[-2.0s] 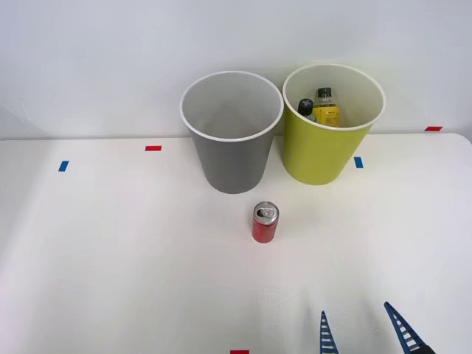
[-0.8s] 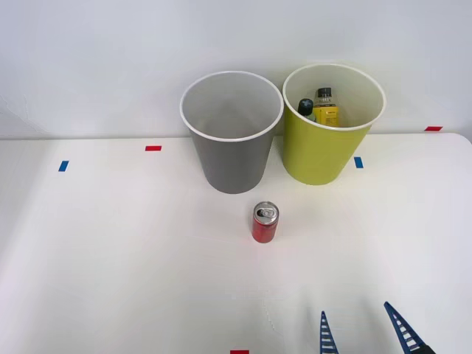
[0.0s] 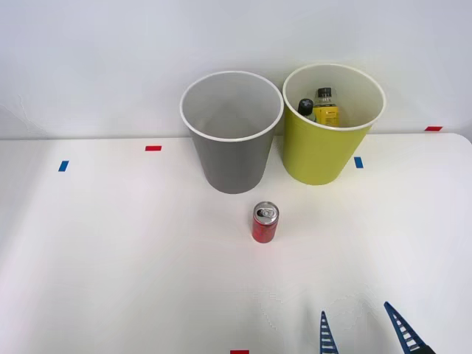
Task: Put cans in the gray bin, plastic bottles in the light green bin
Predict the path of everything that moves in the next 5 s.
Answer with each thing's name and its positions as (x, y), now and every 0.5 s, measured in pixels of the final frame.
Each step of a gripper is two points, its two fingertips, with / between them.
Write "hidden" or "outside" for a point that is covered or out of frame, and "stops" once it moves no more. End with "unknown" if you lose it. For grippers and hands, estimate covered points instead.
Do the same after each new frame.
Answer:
robot's right gripper: (326, 315)/(385, 306) (326, 315)/(385, 306) (326, 315)/(385, 306) (326, 315)/(385, 306) (311, 317)/(366, 305) (288, 291)/(338, 276) (266, 259)/(312, 242) (252, 235)/(296, 219) (248, 228)/(290, 210) (245, 225)/(287, 206) (247, 221)/(280, 206)

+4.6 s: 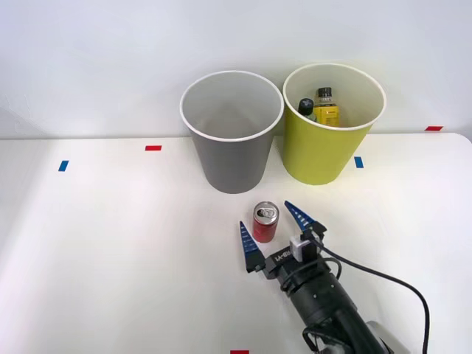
red soda can: (265, 222) (268, 224) (271, 226) (272, 223) (274, 203) (270, 152) (253, 104) (227, 74) (215, 68) (219, 84) (237, 134)
robot's right gripper: (244, 223)/(285, 205) (251, 219)/(277, 207) (265, 215)/(267, 214) (267, 213)/(269, 212) (264, 191)/(266, 190) (263, 140)/(265, 139) (250, 82)/(253, 81) (218, 54)/(221, 54) (204, 49)/(206, 48) (191, 54)/(224, 44) (195, 54)/(246, 33)

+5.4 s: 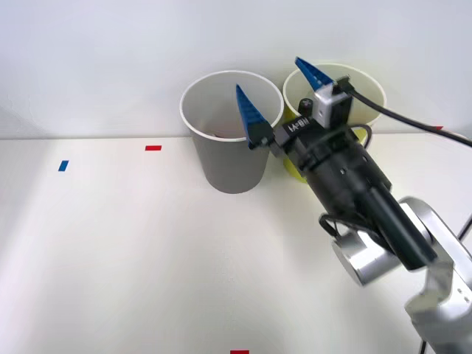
robot's right gripper: (243, 90)/(298, 65) (324, 165)/(384, 145) (365, 215)/(425, 211) (372, 239)/(432, 239) (375, 263)/(433, 266) (353, 286)/(415, 281) (341, 313)/(402, 303) (327, 320)/(389, 312) stops

